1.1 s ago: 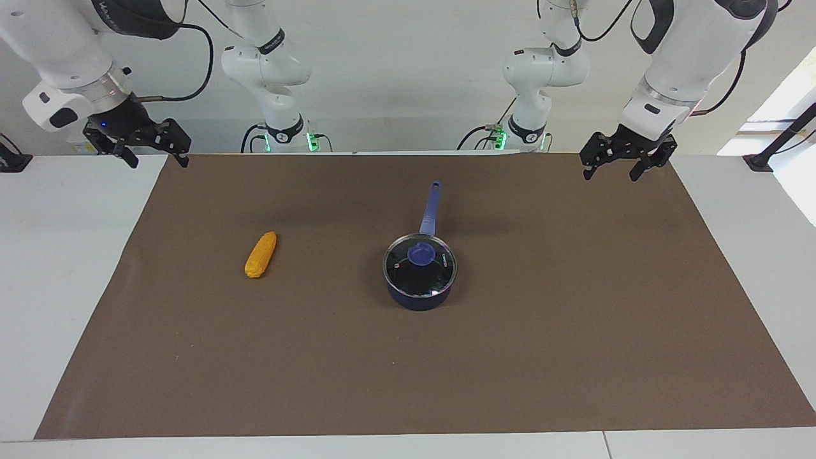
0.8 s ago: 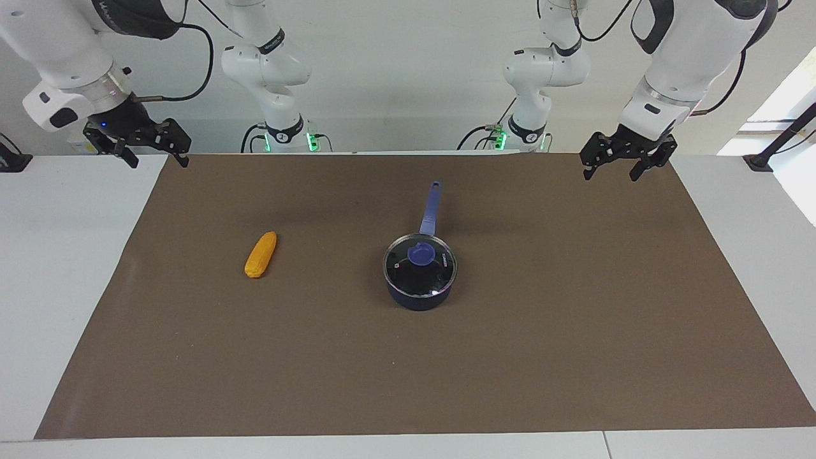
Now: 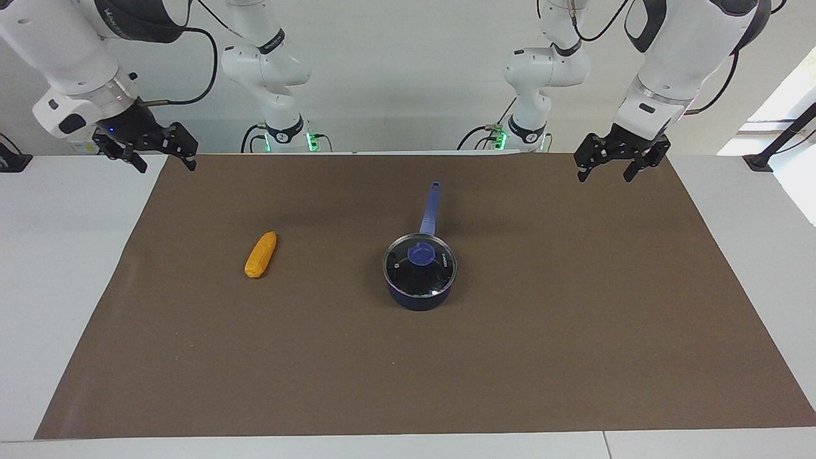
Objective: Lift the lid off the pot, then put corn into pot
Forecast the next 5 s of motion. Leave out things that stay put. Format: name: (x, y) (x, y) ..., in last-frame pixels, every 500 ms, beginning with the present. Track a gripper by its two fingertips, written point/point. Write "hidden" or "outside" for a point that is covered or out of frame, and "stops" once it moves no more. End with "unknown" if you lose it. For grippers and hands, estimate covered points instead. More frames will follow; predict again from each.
robot's left gripper: (584, 178)/(627, 178) (546, 192)/(587, 192) (473, 231)/(514, 230) (418, 257)/(457, 256) (409, 256)/(448, 253) (407, 261)/(445, 259) (407, 263)/(445, 260) (403, 262)/(441, 259) (403, 261)/(440, 259) stops
robot's right gripper: (146, 169)/(192, 167) (217, 212)/(258, 209) (235, 246)/(269, 248) (250, 245)/(281, 250) (245, 248)/(275, 252) (250, 252)/(271, 255) (255, 249)/(269, 250) (252, 245)/(267, 245) (251, 244)/(265, 244) (257, 245)/(272, 243) (257, 244)/(272, 243)

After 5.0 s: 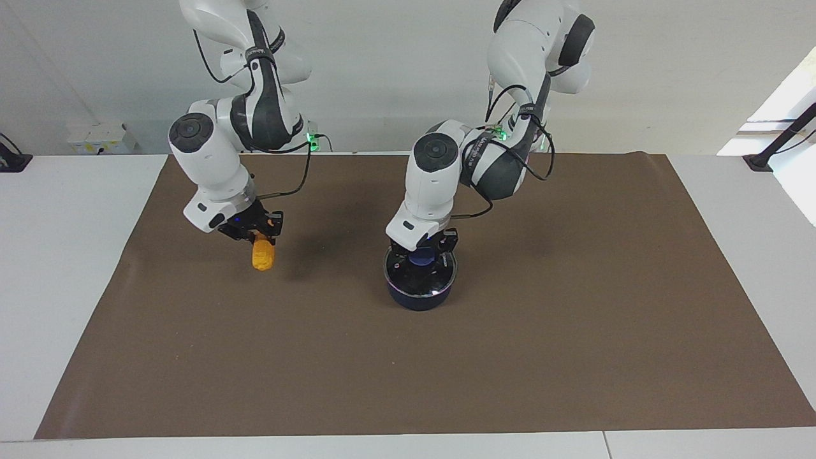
yellow corn cob: (263, 249) (261, 250) (281, 251) (348, 247) (420, 268) (420, 274) stops
glass lid with blue knob: (420, 264) (420, 264) (429, 255) (510, 263) (593, 278) (612, 277) stops
robot's left gripper: (408, 262)/(434, 260) (407, 262)/(434, 260) (417, 251)/(445, 248) (504, 259)/(532, 256) (589, 274)/(617, 274) (615, 271)/(640, 272) (606, 272)/(630, 273) (602, 271)/(634, 272) (613, 268)/(649, 269) (627, 249)/(667, 249) (625, 189)/(668, 189)
robot's right gripper: (257, 244)/(272, 243) (256, 245)/(272, 243) (275, 245)/(290, 243) (341, 238)/(357, 237) (418, 265)/(433, 264) (417, 271)/(431, 270) (373, 256)/(412, 258) (272, 207)/(318, 208) (192, 185)/(240, 185) (175, 182)/(223, 181) (165, 175)/(213, 174)

